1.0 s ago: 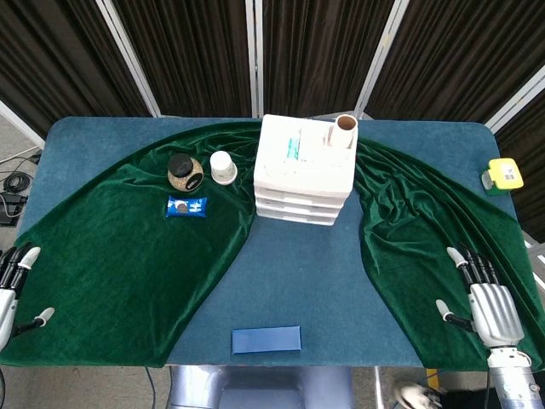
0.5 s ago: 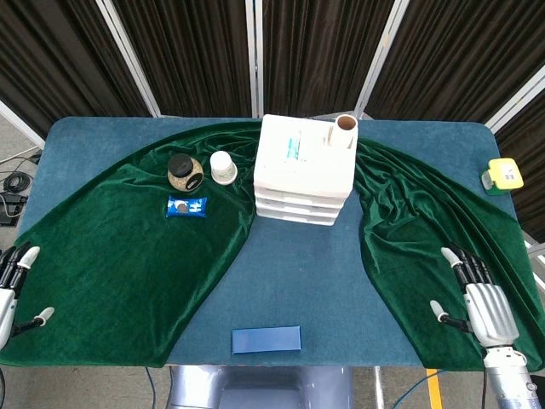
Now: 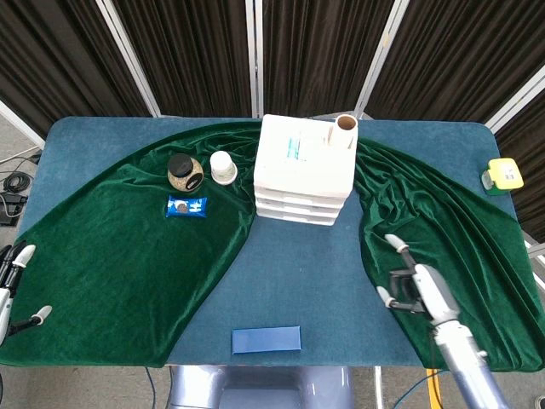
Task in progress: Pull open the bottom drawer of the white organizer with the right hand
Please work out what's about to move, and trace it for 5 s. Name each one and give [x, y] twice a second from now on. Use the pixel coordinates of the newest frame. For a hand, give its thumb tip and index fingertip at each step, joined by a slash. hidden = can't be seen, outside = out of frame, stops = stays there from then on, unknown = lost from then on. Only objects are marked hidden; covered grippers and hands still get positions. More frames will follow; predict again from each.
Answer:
right robot hand: [380, 288]/[387, 236] [319, 275]/[321, 237] [292, 264]/[294, 235] [281, 255]/[284, 229] [280, 245]/[285, 221] [283, 241]/[288, 218] [283, 238]/[284, 218] [284, 237]/[282, 219] [285, 236]/[286, 218] [286, 232]/[288, 217] [285, 232]/[283, 218]

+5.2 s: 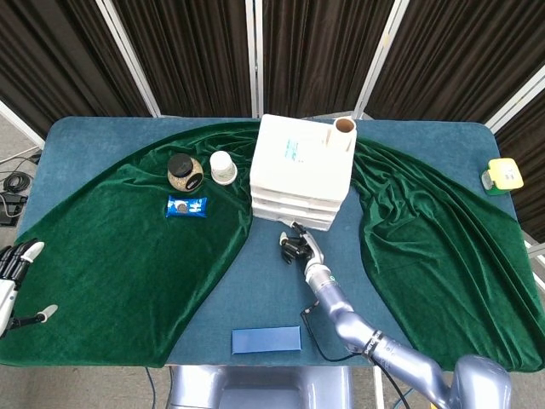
translucent bottom drawer: [295, 199] [295, 203] [295, 204] [295, 204] [295, 204] [295, 204] [295, 204] [295, 204] [294, 206] [292, 216] [291, 229]
right robot hand: [284, 233]/[280, 219] [285, 239]/[279, 225] [286, 245]/[280, 231] [291, 248]/[284, 232] [302, 245]/[295, 225] [314, 245]/[307, 225] [317, 245]/[310, 226] [318, 244]/[313, 224] [318, 245]/[313, 227] [316, 249]/[310, 238] [318, 260]/[310, 253]

